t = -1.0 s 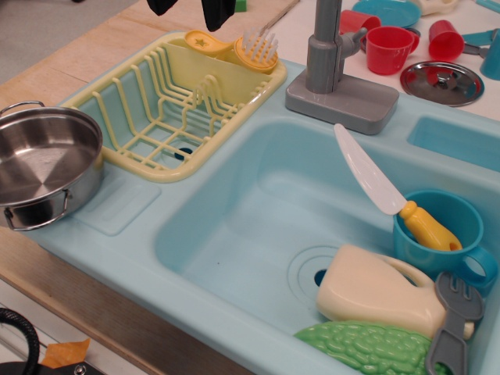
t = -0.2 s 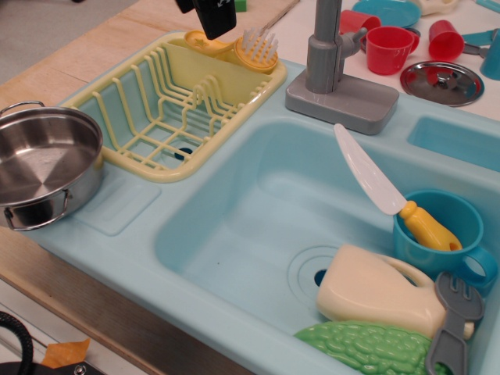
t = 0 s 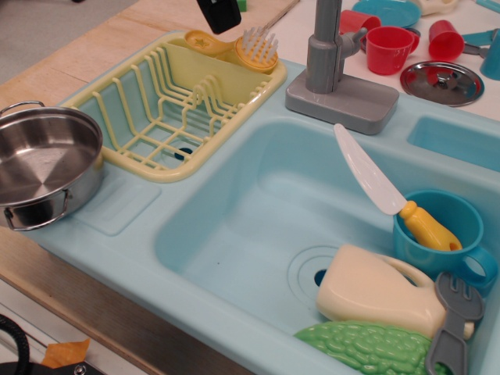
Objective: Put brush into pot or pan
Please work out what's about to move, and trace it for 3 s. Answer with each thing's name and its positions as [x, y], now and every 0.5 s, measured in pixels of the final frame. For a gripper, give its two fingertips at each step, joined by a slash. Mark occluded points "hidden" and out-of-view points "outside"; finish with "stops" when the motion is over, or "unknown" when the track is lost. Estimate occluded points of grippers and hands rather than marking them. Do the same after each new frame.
yellow dish brush: [233, 50] [235, 48] [237, 47] [235, 40] [220, 27] hidden [73, 12]
black robot gripper: [195, 0]/[227, 30] [204, 4]/[237, 36] [214, 8]/[248, 41] [243, 38]/[261, 56] [236, 34]/[248, 48] outside [123, 28]/[137, 42]

